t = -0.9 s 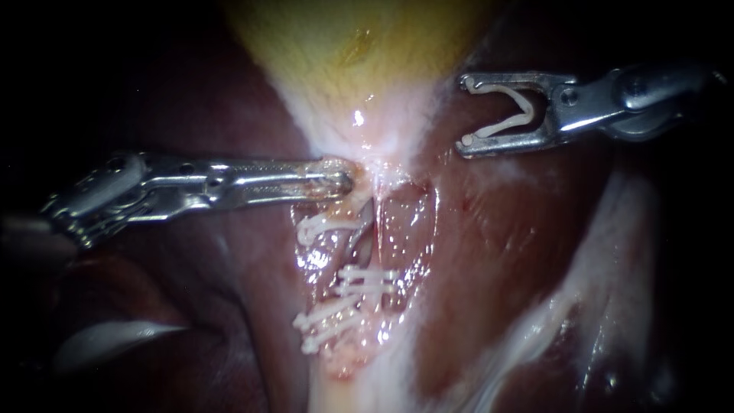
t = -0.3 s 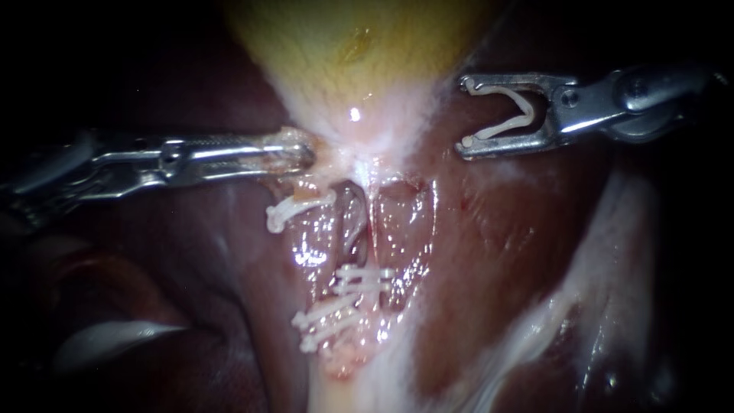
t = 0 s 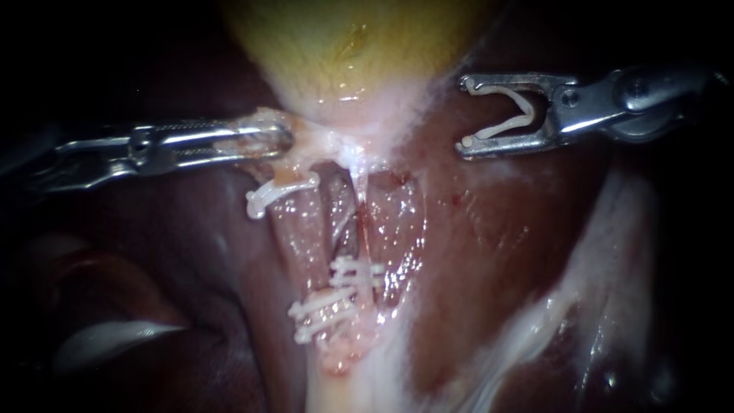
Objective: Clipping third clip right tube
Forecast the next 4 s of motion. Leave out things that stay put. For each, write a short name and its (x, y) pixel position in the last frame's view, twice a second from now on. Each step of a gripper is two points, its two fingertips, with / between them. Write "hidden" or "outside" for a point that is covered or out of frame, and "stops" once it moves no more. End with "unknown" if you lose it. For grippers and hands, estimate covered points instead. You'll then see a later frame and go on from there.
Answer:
white surgical clip: (500, 112) (489, 137) (464, 163) (428, 189) (397, 208) (376, 214) (358, 218) (353, 213) (347, 209)
right gripper: (460, 83)/(456, 148) (449, 106)/(445, 173) (425, 132)/(420, 197) (391, 161)/(385, 222) (362, 182)/(356, 238) (341, 190)/(333, 244) (323, 196)/(314, 246) (317, 193)/(307, 237) (310, 191)/(301, 229)

